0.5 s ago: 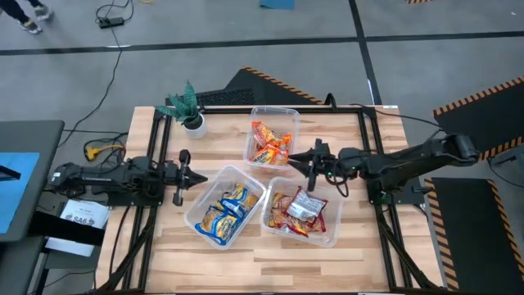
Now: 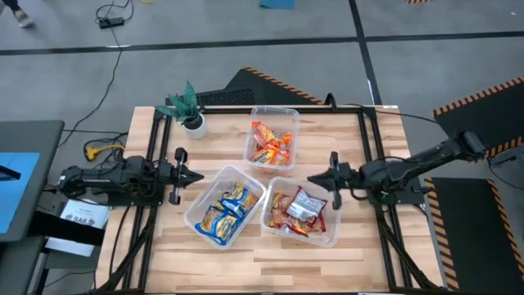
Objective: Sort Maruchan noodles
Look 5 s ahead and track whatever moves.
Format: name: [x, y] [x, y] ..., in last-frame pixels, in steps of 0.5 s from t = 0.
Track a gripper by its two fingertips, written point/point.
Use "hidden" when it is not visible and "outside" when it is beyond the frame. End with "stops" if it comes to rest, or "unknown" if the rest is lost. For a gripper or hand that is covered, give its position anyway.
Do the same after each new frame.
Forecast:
robot's right gripper: [307, 178]/[307, 178] [322, 179]/[322, 178] [318, 171]/[318, 171] [324, 178]/[324, 178] stops

